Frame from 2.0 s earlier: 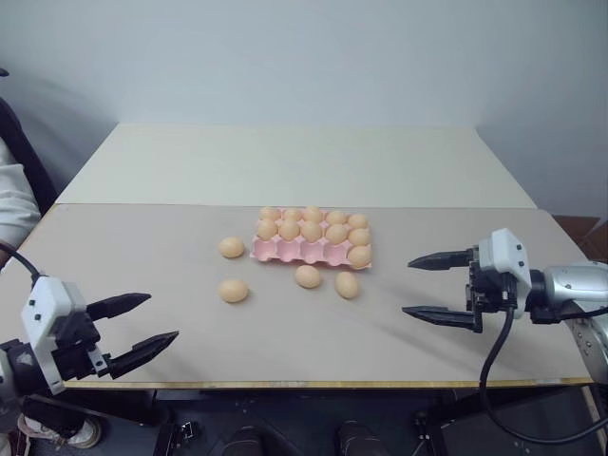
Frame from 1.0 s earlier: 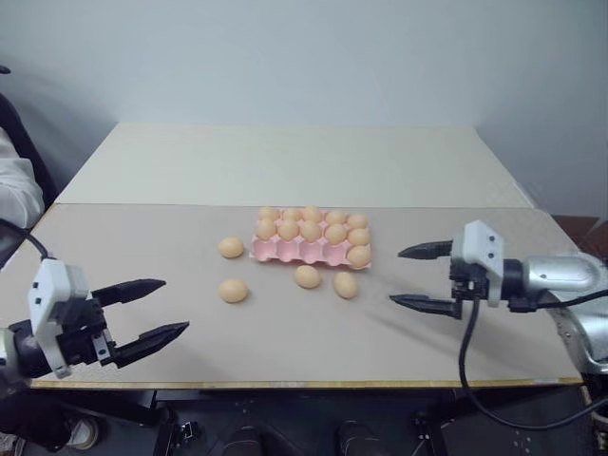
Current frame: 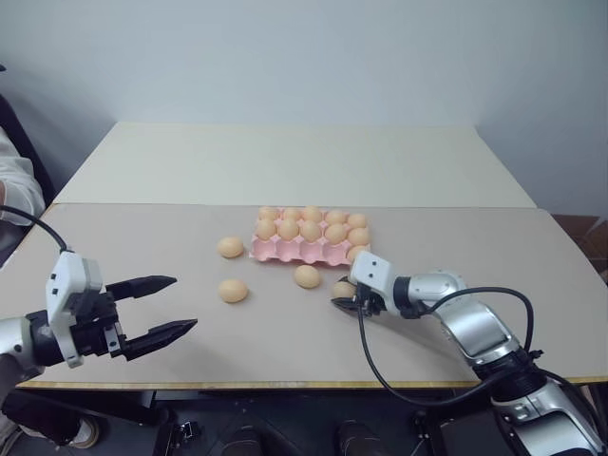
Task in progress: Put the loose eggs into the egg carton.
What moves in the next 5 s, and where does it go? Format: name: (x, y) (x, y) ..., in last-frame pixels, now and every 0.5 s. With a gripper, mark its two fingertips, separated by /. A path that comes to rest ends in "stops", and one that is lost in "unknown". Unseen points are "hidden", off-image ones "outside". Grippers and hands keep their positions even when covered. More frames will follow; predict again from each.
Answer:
light brown egg: (344, 292) (331, 239) (330, 252) stops
light brown egg: (307, 276) (305, 276) (304, 276) (303, 276) (301, 276) (303, 277) (298, 284) (295, 280) (301, 257) (304, 249) (304, 249)
left gripper: (177, 279)/(198, 320) (178, 279)/(199, 320) (178, 277)/(199, 318) (165, 274)/(186, 313) (152, 271)/(174, 308) (160, 274)/(183, 310) (162, 276)/(186, 314) (162, 276)/(185, 314) (163, 275)/(186, 312) (155, 274)/(179, 311) (156, 273)/(176, 309)
right gripper: (339, 280)/(331, 301) (329, 228)/(316, 247) (338, 223)/(318, 254) (354, 238)/(337, 273) (369, 253)/(355, 293) (321, 262)/(307, 299) (301, 271)/(291, 301) (298, 266)/(287, 291) (306, 236)/(290, 265) (355, 236)/(338, 271) (414, 258)/(403, 299)

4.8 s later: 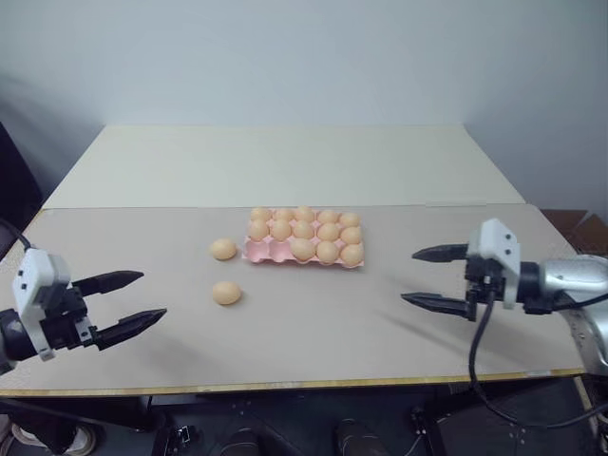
light brown egg: (327, 252) (333, 252) (335, 252) stops
light brown egg: (302, 249) (308, 249) (311, 249) stops
light brown egg: (226, 293) (232, 291) (234, 289) (240, 271) (262, 253) (286, 244) stops
light brown egg: (223, 249) (229, 247) (232, 246) (234, 246) hidden hidden (233, 246) (234, 246) (235, 246) (233, 243) (234, 237)
left gripper: (144, 274)/(167, 310) (173, 272)/(189, 309) (216, 275)/(229, 303) (239, 261)/(252, 282) (261, 239)/(276, 263) (283, 221)/(298, 252) (188, 228)/(206, 263) (161, 252)/(183, 286) (182, 240)/(206, 268) (218, 230)/(241, 252) (232, 231)/(253, 250)
right gripper: (411, 256)/(400, 295) (417, 262)/(408, 304) (410, 257)/(400, 299) (401, 252)/(390, 295) (396, 245)/(383, 288) (395, 239)/(380, 281) (399, 245)/(386, 286) stops

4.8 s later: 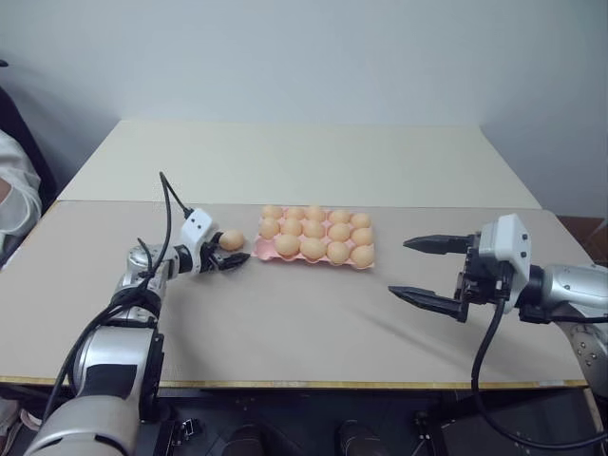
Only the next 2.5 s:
light brown egg: (231, 240) (239, 233) (251, 230) (256, 236) (261, 242) (263, 247)
left gripper: (229, 234)/(251, 255) (237, 226)/(256, 244) (249, 223)/(265, 238) (217, 237)/(238, 258) (185, 250)/(210, 277) (159, 259)/(188, 291)

